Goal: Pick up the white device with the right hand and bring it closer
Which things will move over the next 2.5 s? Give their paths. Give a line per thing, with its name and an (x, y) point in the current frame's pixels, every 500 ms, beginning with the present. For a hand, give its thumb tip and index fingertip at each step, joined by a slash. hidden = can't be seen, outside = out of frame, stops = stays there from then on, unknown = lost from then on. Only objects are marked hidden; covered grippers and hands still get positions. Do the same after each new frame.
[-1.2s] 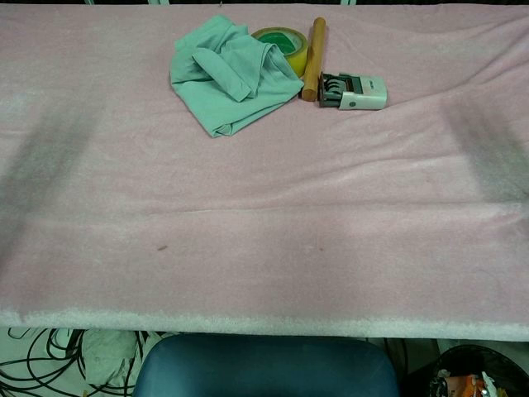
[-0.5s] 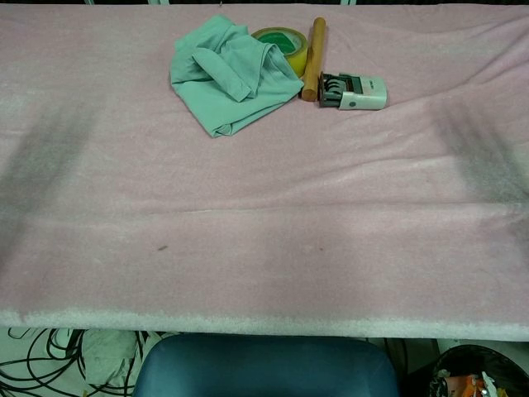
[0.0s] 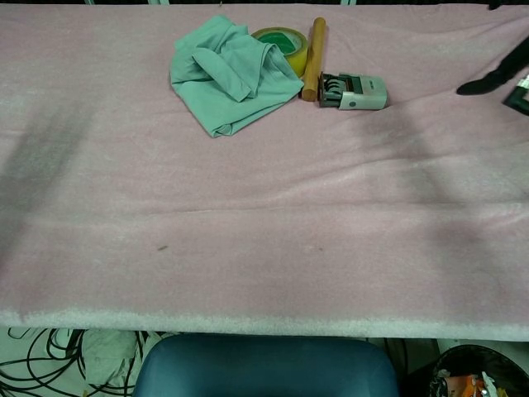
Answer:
white stamp device: (353, 92) (353, 92) (352, 91) (343, 78) (355, 33) (450, 49)
right robot hand: (458, 91)/(491, 7) (393, 48)/(351, 15) (353, 87)/(331, 49) (331, 92)/(323, 59) (339, 55)/(340, 14) (426, 81)/(436, 14)

